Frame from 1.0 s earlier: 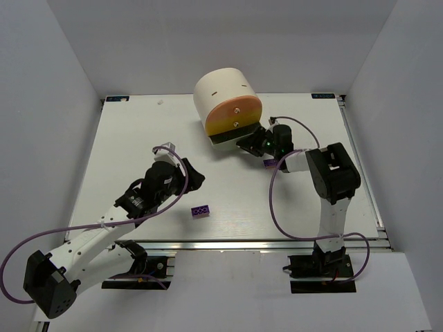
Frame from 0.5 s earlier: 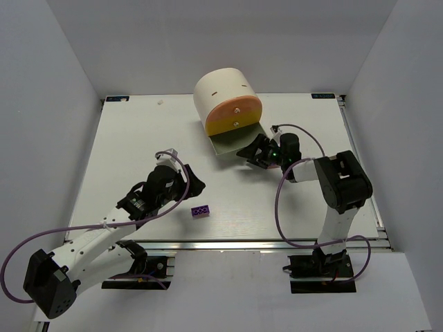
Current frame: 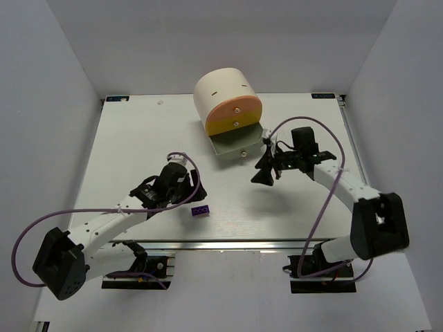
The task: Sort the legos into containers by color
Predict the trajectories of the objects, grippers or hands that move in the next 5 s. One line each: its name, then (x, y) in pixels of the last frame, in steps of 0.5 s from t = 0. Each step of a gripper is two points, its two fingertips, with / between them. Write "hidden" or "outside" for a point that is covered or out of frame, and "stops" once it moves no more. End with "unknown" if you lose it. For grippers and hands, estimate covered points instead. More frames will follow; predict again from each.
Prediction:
purple lego brick: (272, 164) (272, 164) (272, 164) (272, 162) (272, 162) (259, 147) (242, 139) (234, 145) (234, 145) hidden hidden
robot's left gripper: (189, 196)/(206, 193) (192, 194)/(208, 193) (191, 195)/(207, 193) (190, 197)/(207, 195) (190, 196)/(206, 193) (189, 197)/(205, 195) (187, 200)/(204, 197) (198, 197)/(213, 201) (196, 202)/(208, 214) (198, 206)/(203, 212) (230, 158)/(236, 163)
robot's right gripper: (251, 179)/(255, 167) (279, 169)/(277, 150) (279, 170)/(275, 152) (274, 168)/(271, 154) (276, 171)/(274, 164) (260, 147)/(259, 138) (248, 136)/(247, 123) (254, 160)/(252, 138) (257, 177)/(255, 155) (260, 176)/(259, 154) (272, 164)/(272, 164)

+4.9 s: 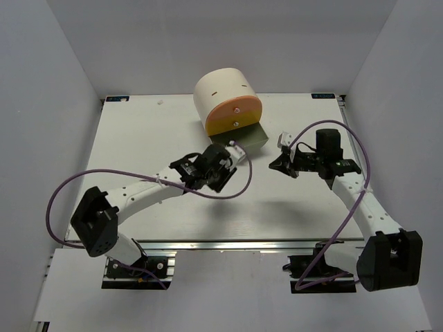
gray-green drawer: (238, 142) (238, 142) (238, 142) (238, 142) (237, 140) (235, 136) (234, 133) stops
robot's left gripper: (218, 177)/(224, 183) (238, 145)/(244, 151) (235, 131)/(241, 137) (228, 128)/(240, 138) (210, 141)/(225, 146) (181, 179)/(200, 178) (181, 186)/(198, 183) (183, 189)/(200, 187) stops
robot's right gripper: (269, 166)/(269, 164) (274, 168)/(274, 168) (274, 172)/(274, 172) (271, 180)/(272, 175) (258, 152)/(258, 152) (250, 137)/(250, 137) (245, 131)/(245, 131) (245, 140)/(245, 140) (226, 149)/(226, 149) (225, 139)/(225, 139) (223, 148)/(223, 148)

